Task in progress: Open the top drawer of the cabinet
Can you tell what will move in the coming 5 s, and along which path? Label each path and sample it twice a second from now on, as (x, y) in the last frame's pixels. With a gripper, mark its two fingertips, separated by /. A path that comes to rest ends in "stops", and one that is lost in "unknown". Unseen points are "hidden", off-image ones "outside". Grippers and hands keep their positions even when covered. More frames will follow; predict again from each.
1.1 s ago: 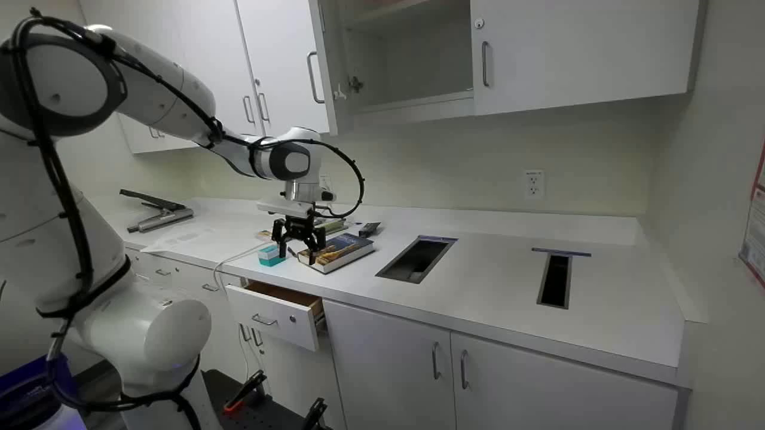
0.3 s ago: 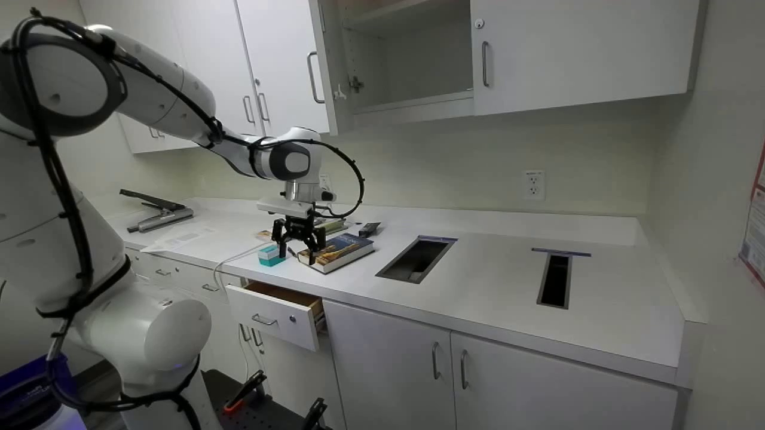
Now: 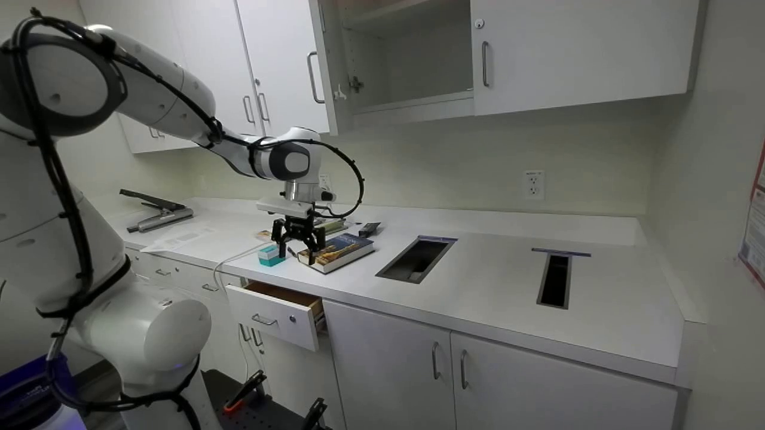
gripper: (312, 264)/(284, 258) (290, 265)/(261, 264) (266, 273)/(236, 280) (261, 276)/(233, 284) (268, 276)/(243, 288) (263, 279)/(243, 290) (263, 288)/(246, 299) (260, 297)/(247, 306) (255, 300)/(250, 303) (248, 304)/(243, 307) (245, 306)/(240, 310)

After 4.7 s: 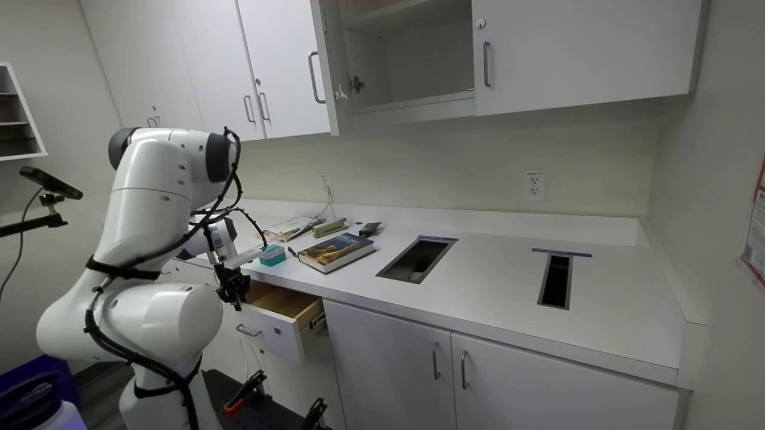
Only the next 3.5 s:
white-fronted wooden drawer: (271, 319) (271, 319) (265, 325) (258, 331) (255, 334) stops
gripper: (245, 306)/(239, 310) (245, 306)/(240, 310) (231, 315)/(225, 319) (212, 327)/(205, 331) (203, 332)/(197, 337) (188, 327)/(172, 342) (175, 314)/(153, 334) (189, 300)/(161, 320)

